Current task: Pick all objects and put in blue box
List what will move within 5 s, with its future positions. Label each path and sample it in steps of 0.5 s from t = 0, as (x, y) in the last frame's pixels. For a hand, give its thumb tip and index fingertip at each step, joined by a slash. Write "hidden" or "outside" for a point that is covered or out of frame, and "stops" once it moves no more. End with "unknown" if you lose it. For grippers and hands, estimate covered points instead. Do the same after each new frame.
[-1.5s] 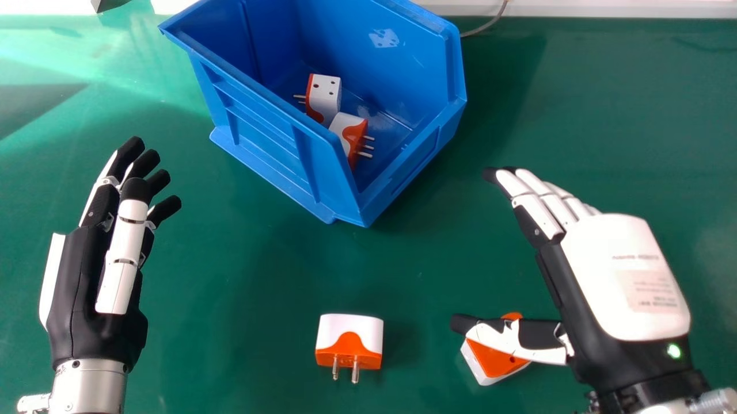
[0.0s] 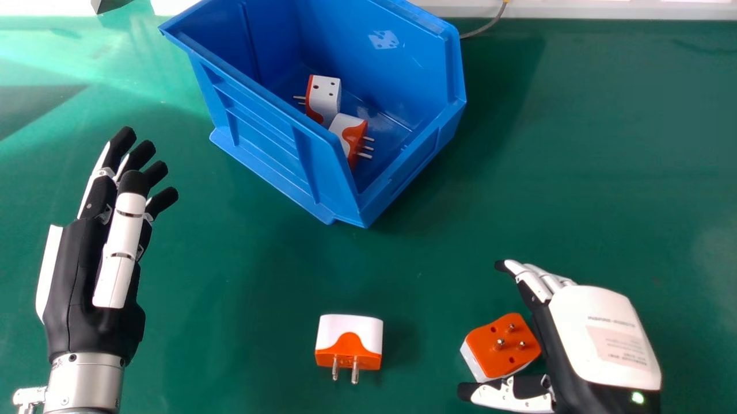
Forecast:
orange and white plug adapter: (500, 348) (500, 348) (500, 348) (499, 349) (498, 349) (497, 348) (499, 347) (501, 345) (508, 341) (522, 329) (529, 307)
left robot hand: (135, 176)/(127, 131) (130, 174)/(118, 130) (125, 172)/(110, 128) (122, 168)/(109, 124) (118, 163)/(109, 119) (117, 161)/(111, 117) (117, 160)/(115, 117) (117, 160)/(118, 117) (117, 159)/(118, 116) (117, 159)/(115, 116) (117, 158)/(111, 115)
right robot hand: (462, 391)/(499, 266) (466, 395)/(496, 275) (470, 398)/(493, 284) (470, 399)/(486, 289) (469, 398)/(477, 292) (473, 390)/(481, 302) (475, 385)/(485, 313) (476, 382)/(489, 313) (482, 377)/(497, 310) (495, 366)/(512, 299) (500, 345)/(517, 275)

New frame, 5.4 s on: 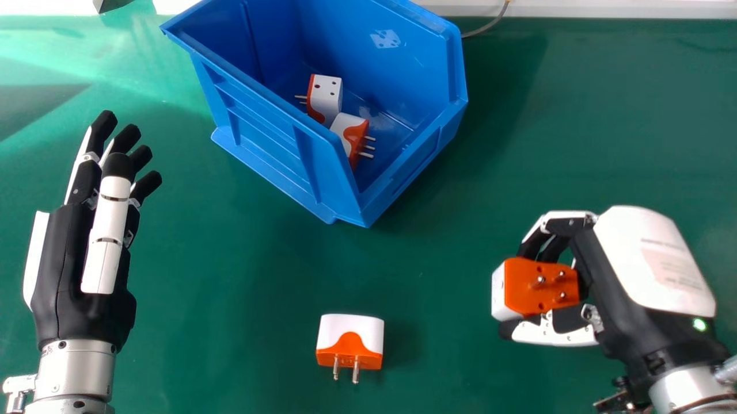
orange and white plug adapter: (534, 290) (517, 239) (494, 141) (432, 95) (385, 78) (373, 81) (371, 94) (371, 101) (374, 99) (374, 109) (381, 109)
left robot hand: (117, 158)/(108, 115) (124, 159)/(114, 115) (129, 156)/(120, 113) (127, 154)/(118, 111) (130, 149)/(121, 105) (128, 152)/(121, 108) (125, 153)/(118, 110) (122, 153)/(116, 110) (121, 153)/(115, 110) (120, 150)/(120, 109) (120, 149)/(123, 108)
right robot hand: (503, 329)/(522, 255) (483, 282)/(504, 202) (462, 185)/(479, 103) (404, 141)/(419, 58) (365, 120)/(371, 41) (360, 119)/(359, 46) (365, 131)/(358, 61) (369, 139)/(360, 71) (371, 137)/(365, 69) (369, 141)/(365, 71) (369, 149)/(366, 70)

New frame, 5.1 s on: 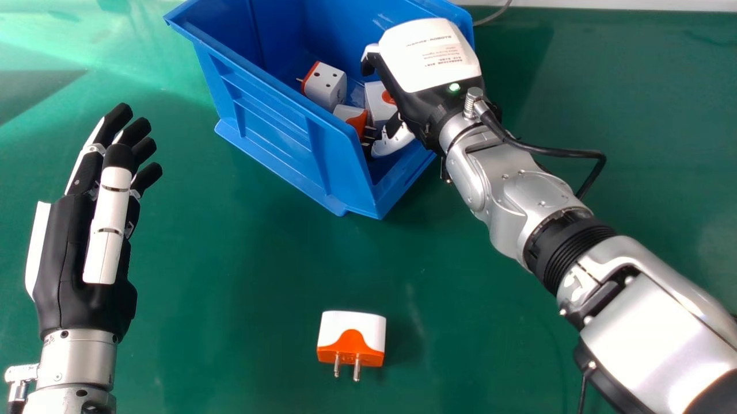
left robot hand: (120, 149)/(123, 108) (119, 148)/(126, 107) (120, 146)/(124, 105) (127, 144)/(119, 101) (136, 152)/(124, 108) (139, 161)/(129, 117) (139, 170)/(132, 129) (143, 173)/(137, 130) (143, 172)/(138, 129) (140, 170)/(136, 126) (138, 167)/(136, 123)
right robot hand: (370, 151)/(366, 69) (380, 121)/(355, 21) (373, 113)/(355, 0) (432, 90)/(424, 0) (457, 229)/(463, 108) (436, 314)/(449, 186) (383, 363)/(400, 245) (354, 395)/(360, 274) (343, 406)/(345, 286) (346, 405)/(347, 287) (349, 405)/(348, 292)

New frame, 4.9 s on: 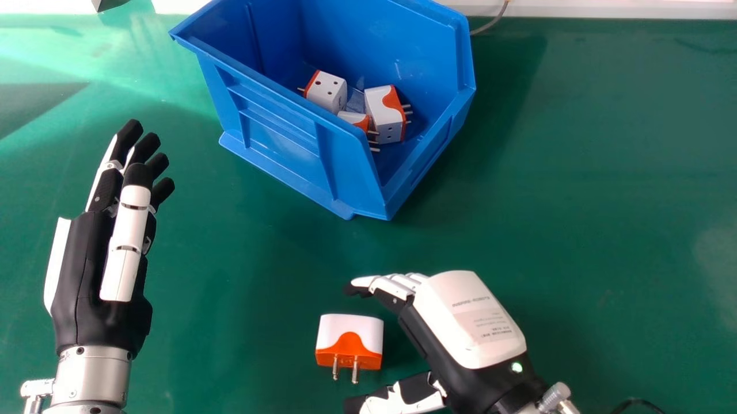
orange and white plug adapter: (349, 343) (349, 343) (344, 337) (343, 326) (345, 322) (346, 327) (347, 330) (357, 329) (386, 314) (422, 290) (459, 248)
left robot hand: (138, 168)/(135, 124) (140, 163)/(142, 119) (141, 163)/(142, 118) (138, 159)/(138, 114) (136, 154)/(135, 109) (136, 154)/(135, 109) (137, 155)/(137, 110) (138, 157)/(136, 113) stops
right robot hand: (348, 404)/(348, 289) (347, 399)/(346, 289) (339, 388)/(337, 280) (341, 374)/(339, 279) (345, 368)/(343, 285) (346, 368)/(345, 293) (348, 368)/(348, 296) (359, 367)/(360, 293) (385, 354)/(391, 276) (419, 332)/(429, 250) (454, 289)/(471, 206)

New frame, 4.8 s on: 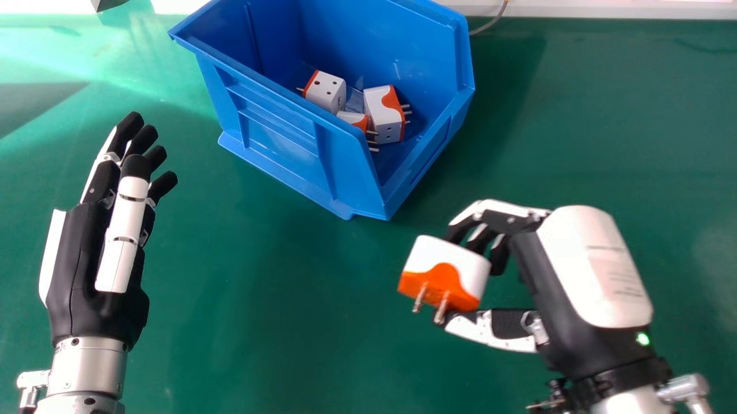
orange and white plug adapter: (443, 276) (484, 205) (492, 140) (599, 219) (622, 231) stops
right robot hand: (439, 319)/(453, 235) (478, 245)/(498, 164) (476, 170)/(499, 89) (436, 115)/(451, 32) (427, 107)/(442, 25) (431, 107)/(446, 26) (451, 135)/(467, 48) (468, 192)/(525, 47) (504, 247)/(622, 68) (545, 266)/(683, 102) (553, 273)/(681, 127)

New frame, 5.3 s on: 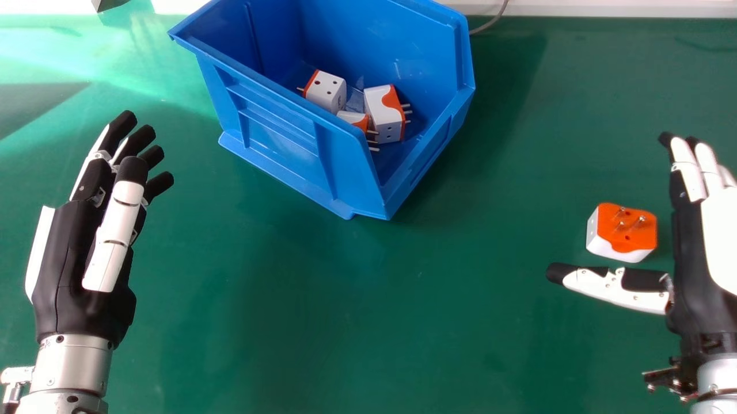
orange and white plug adapter: (622, 231) (622, 231) (622, 231) (622, 231) (622, 231) (622, 231) (622, 231) (623, 231) (629, 228) (629, 225) (636, 218)
left robot hand: (134, 162)/(129, 115) (128, 159)/(126, 113) (123, 151)/(126, 107) (123, 142)/(131, 101) (129, 135)/(140, 93) (129, 130)/(142, 90) (130, 123)/(146, 85) (126, 110)/(148, 78) (126, 105)/(150, 75) (123, 103)/(150, 72) (122, 103)/(145, 69)
right robot hand: (550, 273)/(663, 138) (552, 284)/(646, 160) (579, 296)/(648, 177) (596, 290)/(649, 177) (605, 278)/(645, 170) (593, 275)/(628, 168) (590, 273)/(622, 170) (597, 273)/(624, 173) (607, 264)/(630, 183) (608, 259)/(629, 191) (617, 246)/(640, 190)

